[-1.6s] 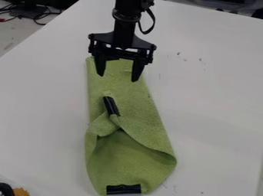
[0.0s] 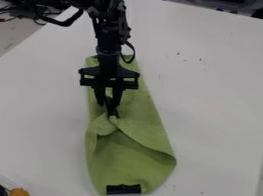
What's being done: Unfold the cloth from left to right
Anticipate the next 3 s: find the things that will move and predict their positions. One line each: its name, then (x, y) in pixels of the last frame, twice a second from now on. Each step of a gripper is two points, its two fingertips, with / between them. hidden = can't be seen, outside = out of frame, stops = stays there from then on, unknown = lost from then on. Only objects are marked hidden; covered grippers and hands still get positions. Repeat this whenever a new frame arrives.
green cloth with black tabs: (125, 129) (125, 128) (130, 124) (137, 123) (142, 128) (146, 127) (149, 127)
black robot gripper: (101, 105)/(116, 106) (123, 87)/(130, 87) (155, 73)/(161, 74) (180, 84)/(186, 85) (198, 98)/(204, 99) (204, 100)/(214, 99) (207, 101)/(220, 100)

